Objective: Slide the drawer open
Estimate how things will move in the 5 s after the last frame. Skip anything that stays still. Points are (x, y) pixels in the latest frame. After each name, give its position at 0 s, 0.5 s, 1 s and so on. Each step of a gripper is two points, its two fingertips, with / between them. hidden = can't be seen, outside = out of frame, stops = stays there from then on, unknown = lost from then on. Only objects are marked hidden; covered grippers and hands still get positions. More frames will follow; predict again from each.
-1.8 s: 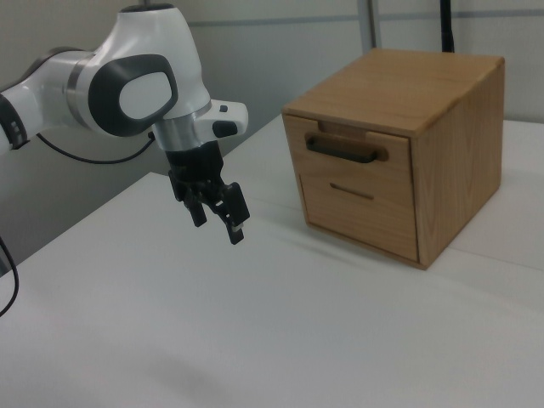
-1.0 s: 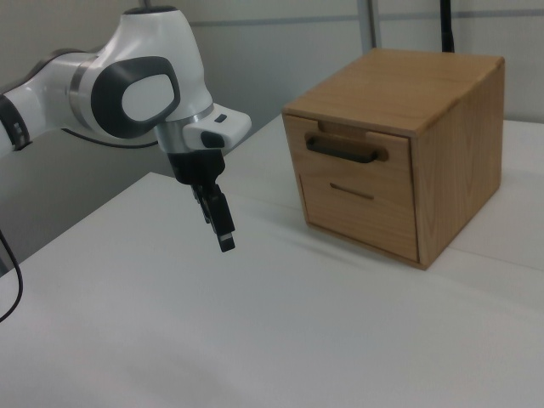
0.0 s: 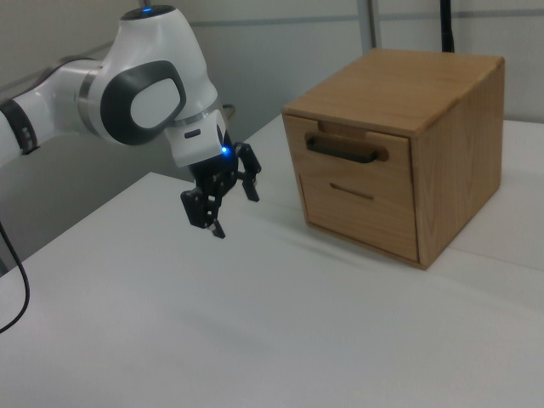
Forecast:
wooden drawer with black handle: (382, 132) (382, 132) (382, 132) (382, 132) (382, 132) (382, 132) (380, 134) (372, 141) (363, 149) (354, 158) (346, 166)
gripper: (226, 237)/(258, 203) (263, 205)/(290, 167) (303, 188)/(320, 147) (322, 180)/(334, 141) (336, 163)/(342, 134) (344, 158)/(345, 150) (341, 160)/(343, 152) (333, 168)/(334, 159) (321, 177)/(323, 169) (309, 189)/(312, 180) (303, 201)/(305, 192)

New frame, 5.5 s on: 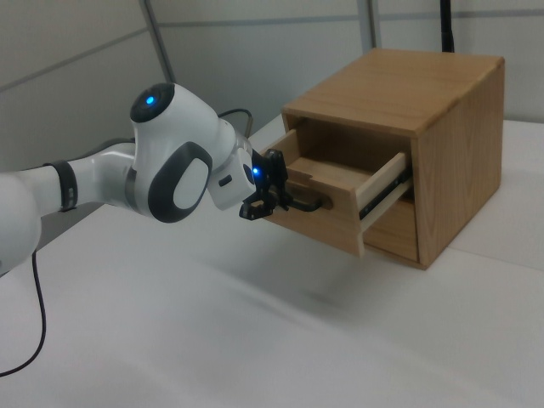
wooden drawer with black handle: (337, 173) (328, 182) (318, 191) stops
gripper: (289, 209)/(293, 201) (274, 220)/(278, 212) (259, 233)/(263, 225) (257, 225)/(261, 220) (239, 225)/(255, 199) (225, 251)/(238, 214) (234, 253)/(225, 222) (240, 261)/(212, 241) (240, 264)/(209, 247) (240, 263)/(210, 245) (243, 258)/(213, 241)

